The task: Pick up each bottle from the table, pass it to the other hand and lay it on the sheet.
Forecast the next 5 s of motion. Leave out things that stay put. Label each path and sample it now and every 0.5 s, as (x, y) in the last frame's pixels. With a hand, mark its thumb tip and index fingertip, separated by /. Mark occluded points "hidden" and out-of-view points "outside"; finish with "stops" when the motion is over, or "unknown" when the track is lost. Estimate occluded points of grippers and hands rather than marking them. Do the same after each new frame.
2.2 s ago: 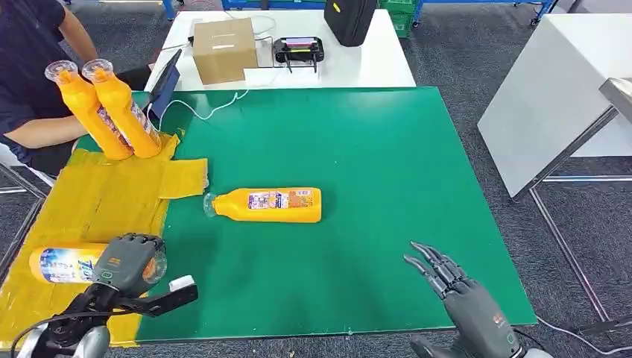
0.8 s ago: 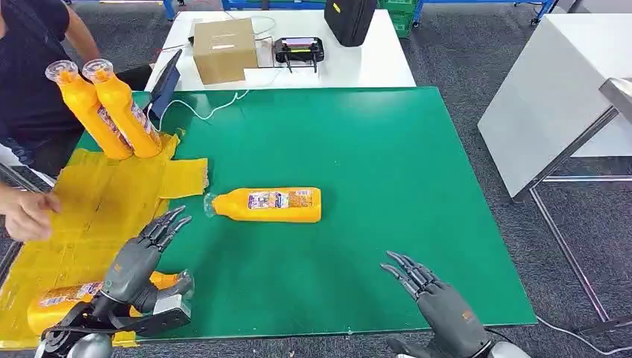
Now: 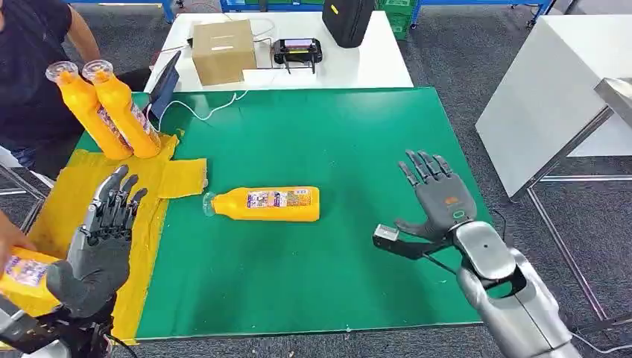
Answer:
orange juice bottle: (37, 280) (10, 178) (57, 113) (60, 115) (47, 131) (130, 184) (144, 184) (60, 146) (97, 162) (206, 194) (63, 149)
orange juice bottle: (265, 205) (265, 205) (265, 205) (265, 205) (265, 205) (274, 204) (300, 204) (306, 204) (307, 204) (327, 205) (340, 210)
left robot hand: (57, 267)/(125, 166) (41, 279)/(106, 161) (67, 249)/(136, 137) (78, 244)/(150, 134) (92, 237)/(165, 131) (96, 231)/(169, 126) (100, 228)/(172, 125) (101, 228)/(175, 127) (103, 230)/(177, 129) (107, 228)/(180, 130) (110, 211)/(180, 121)
right robot hand: (395, 222)/(399, 163) (406, 215)/(408, 156) (322, 198)/(314, 142) (295, 211)/(286, 163) (279, 222)/(271, 178) (283, 225)/(276, 185) (286, 226)/(277, 188) (288, 230)/(280, 192) (308, 235)/(300, 194) (325, 236)/(322, 193) (327, 239)/(328, 199)
human hand: (36, 249)/(15, 274) (22, 166)/(32, 184) (71, 135)/(83, 144) (75, 144)/(92, 156) (41, 163)/(70, 175) (101, 171)/(100, 192) (105, 167)/(111, 198) (57, 154)/(74, 171) (81, 157)/(93, 179) (158, 175)/(176, 203) (69, 166)/(96, 171)

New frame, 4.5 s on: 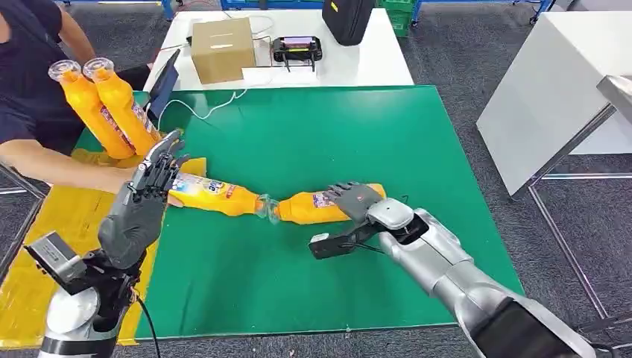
orange juice bottle: (212, 195) (53, 146) (50, 111) (67, 111) (74, 114) (78, 116) (73, 114) (66, 111) stops
orange juice bottle: (329, 205) (341, 211) (350, 219) (351, 225) (367, 230) (382, 232) (378, 223) (350, 224) (314, 239) (278, 255) (259, 259)
left robot hand: (108, 227)/(181, 131) (110, 210)/(180, 120) (110, 208)/(180, 118) (110, 208)/(180, 118) (107, 204)/(177, 115) (103, 205)/(173, 116) (111, 226)/(173, 136) (146, 263)/(190, 165) (192, 278)/(213, 173) (238, 294)/(237, 180) (252, 313)/(229, 216)
right robot hand: (326, 235)/(323, 193) (327, 240)/(328, 199) (335, 243)/(342, 201) (337, 245)/(346, 202) (358, 248)/(369, 208) (375, 251)/(386, 213) (380, 251)/(387, 214) (326, 261)/(344, 231) (297, 284)/(310, 244) (268, 308)/(276, 257) (253, 315)/(260, 261)
human hand: (163, 176)/(183, 204) (63, 166)/(90, 169) (72, 144)/(90, 153) (87, 147)/(103, 156) outside outside outside outside outside outside outside

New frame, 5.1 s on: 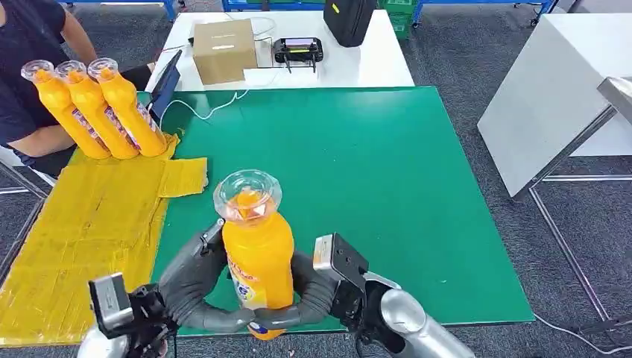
orange juice bottle: (257, 259) (235, 295) (225, 301) (218, 298) (216, 298) (209, 285) (195, 263) (181, 240) (145, 239) (126, 244) (137, 237)
left robot hand: (253, 315)/(227, 222) (233, 345)/(272, 240) (225, 351)/(272, 252) (216, 347)/(257, 256) (215, 345)/(252, 257) (213, 326)/(237, 240) (206, 295)/(213, 213) (199, 264)/(189, 185) (169, 257)/(152, 180) (153, 259)/(140, 187) (161, 251)/(158, 185)
right robot hand: (251, 315)/(259, 261) (247, 357)/(232, 297) (247, 357)/(225, 300) (240, 357)/(220, 298) (240, 357)/(226, 285) (268, 353)/(253, 280) (312, 347)/(288, 284) (357, 340)/(323, 289) (418, 296)/(404, 254) (467, 279)/(465, 241) (484, 275)/(482, 237)

